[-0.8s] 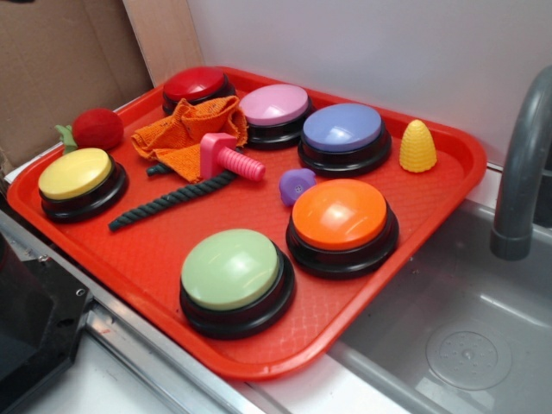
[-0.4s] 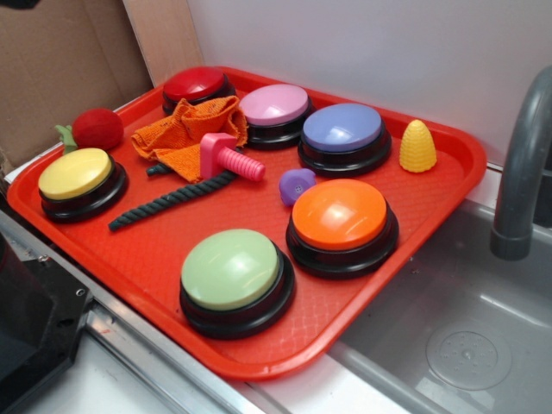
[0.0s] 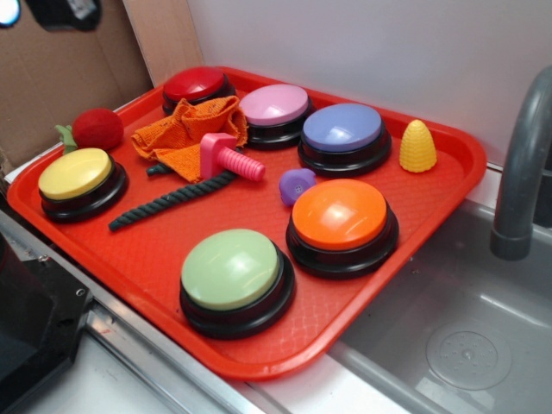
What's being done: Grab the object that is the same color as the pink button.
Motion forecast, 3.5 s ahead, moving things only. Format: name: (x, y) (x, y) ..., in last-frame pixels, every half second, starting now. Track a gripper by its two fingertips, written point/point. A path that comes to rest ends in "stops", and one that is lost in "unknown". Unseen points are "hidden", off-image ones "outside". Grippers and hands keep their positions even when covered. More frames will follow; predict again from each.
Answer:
pink plastic toy bolt: (229, 159) (229, 159) (229, 159) (229, 159) (228, 160) (230, 162) (211, 134) (154, 57)
dark green rope: (177, 195) (177, 195) (177, 195) (177, 195) (176, 196) (182, 201) (188, 205) (189, 205)
robot's right gripper: (19, 29)/(82, 32) (88, 85)/(168, 75) (163, 137)/(235, 122) (192, 156)/(254, 142) (197, 161)/(255, 145) (209, 159)/(239, 151) (203, 139)/(231, 132) (160, 48)/(190, 51)

